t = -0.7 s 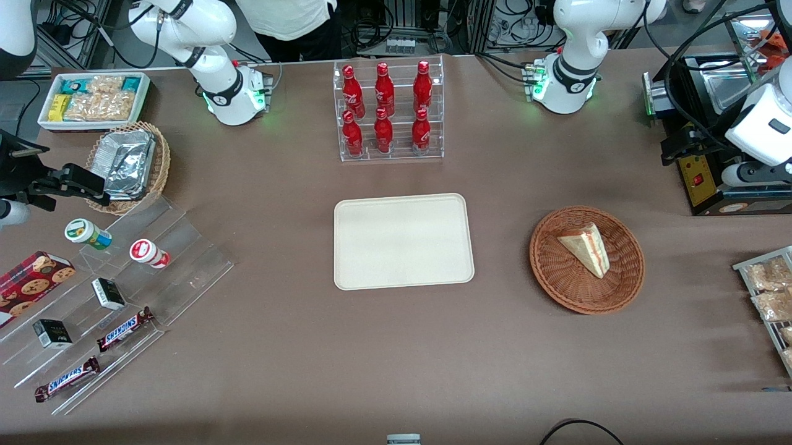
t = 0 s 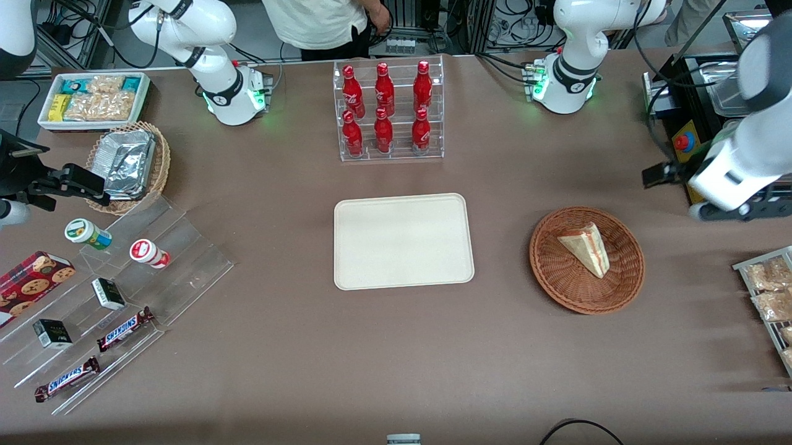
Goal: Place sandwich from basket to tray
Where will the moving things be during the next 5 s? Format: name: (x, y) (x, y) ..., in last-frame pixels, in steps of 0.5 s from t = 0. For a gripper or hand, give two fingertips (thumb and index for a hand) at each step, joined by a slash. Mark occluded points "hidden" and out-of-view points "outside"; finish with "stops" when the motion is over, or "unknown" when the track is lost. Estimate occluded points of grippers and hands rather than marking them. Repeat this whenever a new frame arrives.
triangular sandwich: (587, 247) (587, 247) (587, 247) (587, 247) (587, 247) (587, 247) (579, 247) (530, 246) (481, 244) (430, 241) (409, 240)
human hand: (377, 28)/(382, 35) (379, 31)/(383, 38) (380, 34)/(384, 42) (381, 33)/(384, 41) (379, 33)/(382, 41) (394, 35)/(396, 44) (508, 33)/(512, 42) (427, 32)/(428, 40) (346, 31)/(344, 38) (265, 33)/(262, 41) outside
gripper: (647, 185)/(694, 182) (618, 223)/(655, 210) (599, 236)/(626, 215) (591, 245)/(617, 225) (577, 250)/(602, 229) (574, 249)/(591, 234) (584, 242)/(592, 236) (564, 222)/(570, 219) (491, 216)/(497, 214) (426, 214)/(432, 213) (404, 219)/(410, 218)

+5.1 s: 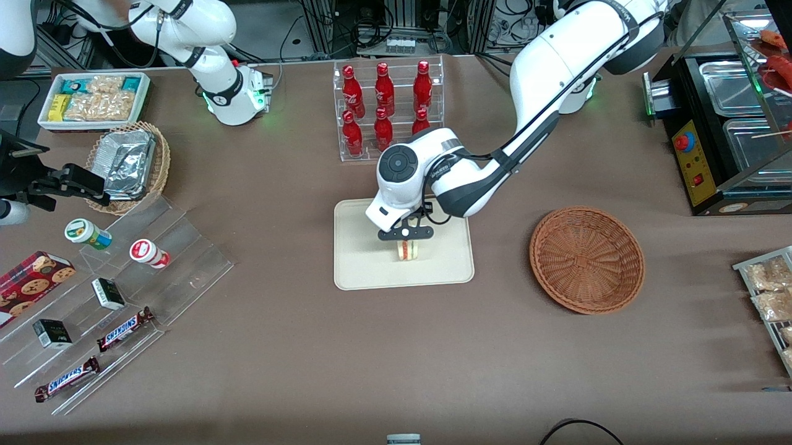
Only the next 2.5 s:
gripper: (403, 220)/(409, 219) (400, 226)/(406, 226) (393, 230)/(414, 227) (416, 234)/(453, 221) (502, 217)/(544, 198) (597, 192)/(646, 178)

